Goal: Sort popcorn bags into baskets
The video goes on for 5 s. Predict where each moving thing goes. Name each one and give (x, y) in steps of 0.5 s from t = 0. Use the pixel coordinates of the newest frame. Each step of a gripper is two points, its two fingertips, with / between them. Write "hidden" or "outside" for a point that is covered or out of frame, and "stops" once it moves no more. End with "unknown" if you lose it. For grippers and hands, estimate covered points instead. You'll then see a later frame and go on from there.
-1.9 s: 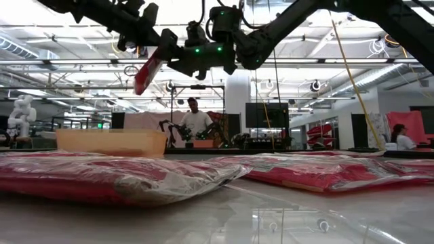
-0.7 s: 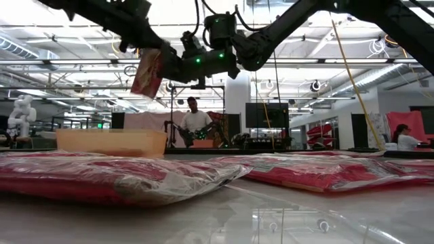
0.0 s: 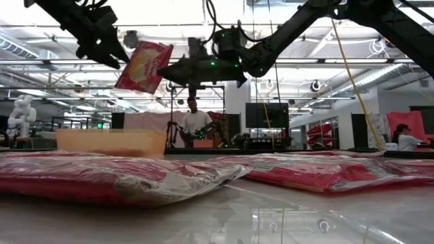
red popcorn bag: (144, 67) (141, 67) (118, 91) (110, 118) (112, 121) (101, 124) (91, 131) (94, 135) (98, 144) (99, 148) (99, 148)
robot's left gripper: (121, 68)/(129, 62) (132, 68)/(132, 68) (110, 87)/(110, 86) (101, 114)/(102, 114) (104, 119)/(105, 119) (91, 108)/(92, 108) (86, 121)/(89, 121) (85, 119)/(94, 121) (96, 105)/(104, 108) (147, 111)/(153, 112) (189, 87)/(192, 86)
robot's right gripper: (159, 71)/(159, 72) (158, 69)/(159, 70) (175, 94)/(178, 99) (195, 92)/(197, 95) (229, 83)/(230, 86) (233, 85)/(234, 88) (232, 87)/(233, 90) (230, 84)/(230, 88) (229, 84)/(230, 88) (256, 125)/(256, 130) (306, 144)/(294, 151)

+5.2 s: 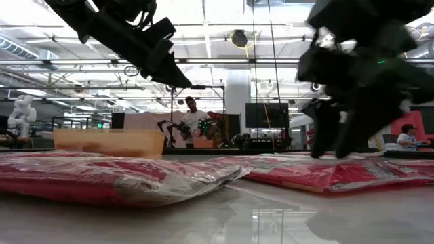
red popcorn bag: (356, 160) (356, 160) (356, 160) (299, 139) (268, 115) (258, 106) (241, 103) (220, 99) (208, 110) (214, 96) (215, 65)
robot's left gripper: (187, 86)/(191, 85) (187, 86)/(190, 85) (188, 96)/(192, 97) (210, 100)/(210, 102) (235, 89)/(233, 97) (233, 93)/(233, 94) (227, 107)/(227, 107) (204, 89)/(204, 89) (191, 102)/(191, 102) (180, 95)/(182, 95) (173, 58)/(176, 51)
robot's right gripper: (338, 155)/(316, 156) (372, 150)/(346, 142) (357, 165)/(341, 157) (298, 129)/(298, 129) (274, 80)/(274, 80) (260, 65)/(260, 65) (255, 67)/(255, 69) (231, 44)/(238, 53) (207, 89)/(213, 91) (220, 98)/(220, 98) (236, 32)/(236, 33)

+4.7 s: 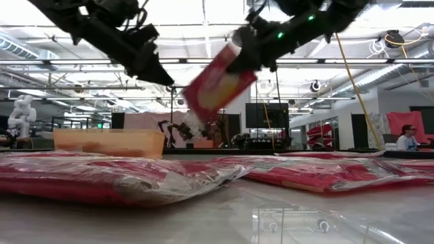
red popcorn bag: (219, 85) (213, 52) (207, 20) (198, 9) (185, 29) (173, 52) (161, 86) (146, 104) (134, 117) (134, 132) (125, 141)
robot's left gripper: (170, 84)/(174, 83) (177, 41)/(178, 33) (174, 3)/outside outside outside (160, 47)/(160, 47) (149, 70)/(150, 70) (143, 85)/(143, 85) (134, 103)/(135, 103) (130, 118)/(133, 117) (126, 119)/(133, 119)
robot's right gripper: (226, 73)/(227, 73) (230, 15)/(231, 16) outside outside (200, 7)/(204, 14) (213, 62)/(219, 69) (232, 82)/(233, 87) (241, 93)/(241, 98) (240, 89)/(240, 95) stops

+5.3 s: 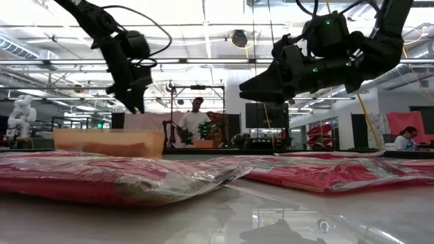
red popcorn bag: (328, 155) (328, 155) (328, 155) (319, 153) (308, 145) (291, 113) (273, 80) (255, 54) (237, 54) (214, 54) (165, 58)
robot's left gripper: (136, 113)/(143, 113) (184, 101)/(187, 99) (198, 89)/(201, 86) (198, 88)/(201, 85) (201, 85)/(204, 81) (222, 84)/(226, 79) (223, 54)/(223, 41) (225, 47)/(227, 32) (223, 40)/(222, 34) (199, 30)/(199, 30) (158, 41)/(158, 41)
robot's right gripper: (240, 88)/(240, 95) (282, 111)/(289, 117) (358, 140)/(373, 143) (348, 159)/(363, 166) (327, 154)/(327, 154) (288, 97)/(288, 97) (283, 64)/(283, 64) (271, 65)/(271, 65) (254, 70)/(254, 70) (253, 76)/(256, 78) (253, 91)/(255, 94)

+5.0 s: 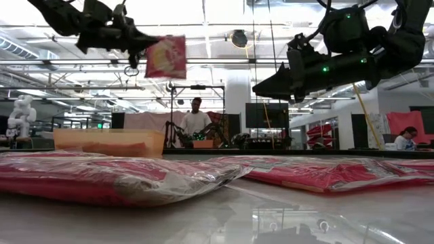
red popcorn bag: (165, 58) (151, 66) (130, 80) (110, 94) (101, 107) (95, 113) (93, 117) (97, 119) (100, 119) (100, 120) (95, 126)
robot's left gripper: (158, 41)/(158, 41) (147, 46)/(147, 46) (122, 38)/(122, 38) (118, 67)/(118, 67) (108, 85)/(108, 84) (107, 95)/(108, 95) (107, 98)/(107, 98) (111, 99)/(112, 99) (114, 99)/(114, 98) (110, 104)/(111, 103) (100, 107)/(109, 107)

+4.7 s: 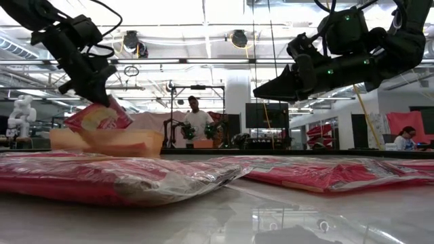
red popcorn bag: (98, 122) (93, 129) (88, 137) (84, 142) stops
red popcorn bag: (324, 173) (324, 173) (324, 173) (324, 173) (324, 173) (324, 173) (324, 173) (319, 172) (305, 169) (282, 165) (268, 163)
robot's left gripper: (106, 106)/(109, 106) (105, 104)/(115, 104) (138, 131)/(141, 131) (132, 145)/(134, 146) (120, 142)/(121, 142) (111, 135)/(113, 136) (145, 102)/(146, 101) (178, 62)/(178, 61) (187, 63)/(187, 61) (186, 67)/(186, 66) (186, 73)/(186, 72)
robot's right gripper: (254, 93)/(254, 96) (253, 93)/(254, 96) (253, 91)/(254, 95) (253, 91)/(254, 95) (253, 91)/(254, 95) (253, 92)/(254, 96) (257, 116)/(259, 122) (282, 107)/(284, 124) (259, 160)/(270, 173) (244, 153)/(247, 153) (242, 139)/(249, 144)

